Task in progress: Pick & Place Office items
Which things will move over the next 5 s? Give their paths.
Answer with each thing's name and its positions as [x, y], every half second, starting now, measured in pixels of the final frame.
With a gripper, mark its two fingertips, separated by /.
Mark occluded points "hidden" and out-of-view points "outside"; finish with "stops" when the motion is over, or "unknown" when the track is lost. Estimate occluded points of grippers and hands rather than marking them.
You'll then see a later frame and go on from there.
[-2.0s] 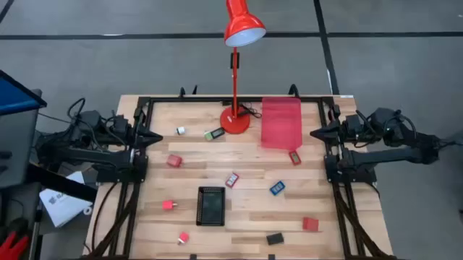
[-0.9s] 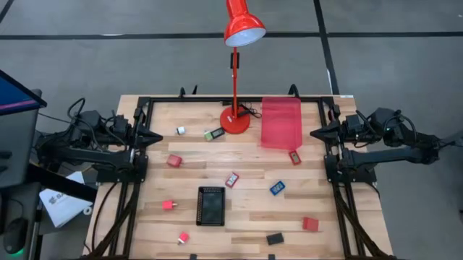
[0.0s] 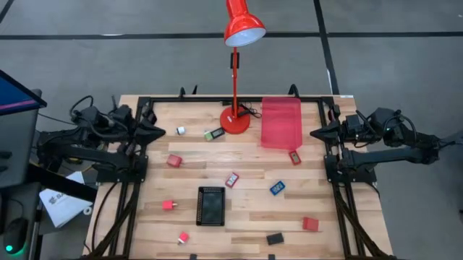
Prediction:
robot's left gripper: [171, 134]/[171, 134] [208, 162]/[208, 163] [178, 192]/[177, 193] [161, 184]/[160, 184] [164, 184]/[164, 184] [156, 173]/[156, 174] [184, 134]/[184, 135] [175, 125]/[183, 132] [214, 145]/[217, 156] [185, 83]/[193, 93] [196, 121]/[201, 130]
robot's right gripper: [308, 135]/[308, 135] [315, 163]/[315, 163] [338, 181]/[338, 181] [345, 186]/[345, 186] [347, 183]/[347, 183] [318, 163]/[318, 162] [308, 167]/[308, 167] [310, 160]/[309, 154] [313, 157]/[313, 142] [313, 158]/[313, 145] [307, 163]/[310, 151]

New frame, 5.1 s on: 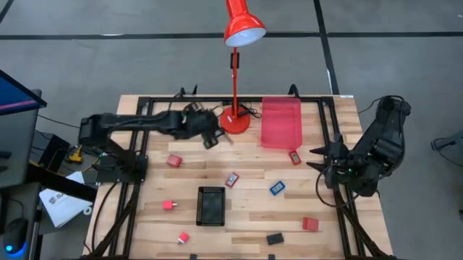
robot's left gripper: [207, 117]/[212, 125] [211, 117]/[216, 129] [214, 122]/[220, 133] [214, 123]/[220, 134] [211, 128]/[216, 139] [212, 130]/[217, 138] [214, 133]/[217, 138] [221, 144]/[222, 150] [209, 177]/[210, 184] [210, 195]/[211, 203] [211, 194]/[211, 201]
robot's right gripper: [307, 162]/[310, 151] [304, 170]/[306, 158] [304, 173]/[306, 161] [302, 181]/[303, 168] [303, 185]/[304, 173] [303, 185]/[304, 173] [303, 185]/[304, 173] [303, 188]/[303, 175] [302, 191]/[302, 177] stops

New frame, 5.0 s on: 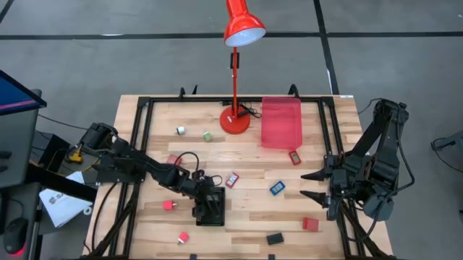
robot's left gripper: [211, 194]/[211, 201] [211, 192]/[211, 201] [210, 173]/[211, 183] [215, 160]/[219, 169] [234, 159]/[239, 173] [230, 160]/[239, 173] [229, 168]/[238, 180] [230, 171]/[239, 182] [230, 174]/[237, 181] [231, 173]/[236, 178] [234, 159]/[237, 165]
robot's right gripper: [300, 191]/[301, 177] [300, 192]/[301, 178] [300, 194]/[301, 180] [300, 193]/[301, 179] [303, 197]/[303, 183] [309, 204]/[308, 189] [312, 208]/[311, 192] [313, 210]/[311, 195] [316, 214]/[313, 198] [317, 217]/[314, 201] [318, 212]/[316, 196]

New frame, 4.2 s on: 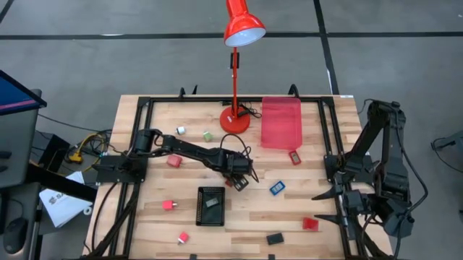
red eraser with label: [232, 180] hidden hidden hidden hidden hidden hidden [213, 197] stops
robot's left gripper: [231, 174]/[236, 180] [234, 167]/[238, 172] [224, 173]/[227, 180] [214, 196]/[214, 204] [217, 199]/[216, 206] [220, 196]/[219, 204] [220, 194]/[219, 203] [217, 178]/[217, 191] [206, 171]/[209, 186] [211, 180]/[213, 196] [211, 188]/[212, 205]
robot's right gripper: [315, 216]/[312, 200] [318, 215]/[316, 199] [318, 210]/[316, 195] [313, 201]/[313, 186] [312, 200]/[312, 185] [312, 201]/[312, 185] [312, 201]/[312, 186] [307, 200]/[307, 186] [290, 195]/[293, 183] [280, 227]/[279, 216] [279, 242]/[276, 230]

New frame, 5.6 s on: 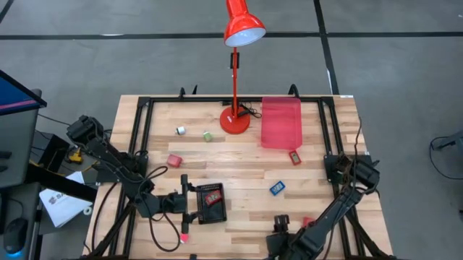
plain black eraser: [275, 238] [275, 238] [275, 238] [275, 239] [270, 233] [261, 229] [253, 225] [245, 220] [242, 220] stops
robot's left gripper: [212, 193]/[212, 209] [211, 195]/[211, 211] [210, 196]/[211, 212] [211, 196]/[211, 212] [210, 194]/[211, 211] [226, 201]/[227, 216] [239, 211]/[239, 232] [241, 211]/[241, 232] [242, 207]/[242, 226] [242, 210]/[242, 224] [241, 212]/[242, 221]
robot's right gripper: [275, 246]/[274, 232] [280, 244]/[279, 230] [282, 244]/[280, 231] [280, 244]/[278, 232] [275, 236]/[274, 229] [264, 223]/[263, 215] [256, 225]/[255, 217] [249, 220]/[248, 212] stops

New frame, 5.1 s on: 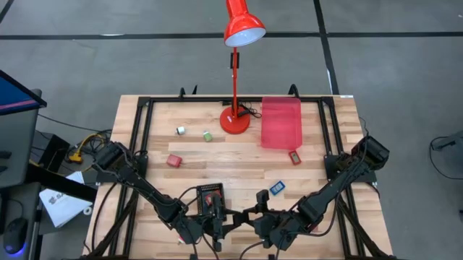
plain black eraser: [240, 218] [237, 204] [217, 196] [208, 206] [205, 211] [209, 211] [212, 211] stops
robot's left gripper: [242, 212]/[242, 222] [238, 205]/[238, 214] [217, 188]/[219, 197] [206, 201]/[207, 210] [209, 207]/[209, 215] [212, 207]/[212, 215] [212, 207]/[212, 215] [216, 207]/[215, 216] [215, 222]/[213, 233] [211, 209]/[210, 222] [209, 216]/[206, 231]
robot's right gripper: [246, 221]/[244, 212] [249, 223]/[248, 210] [269, 231]/[270, 217] [279, 237]/[281, 223] [279, 238]/[281, 223] [279, 238]/[281, 223] [279, 238]/[281, 223] [278, 238]/[281, 223] [294, 218]/[298, 206] [285, 198]/[287, 186] [283, 186]/[280, 175]

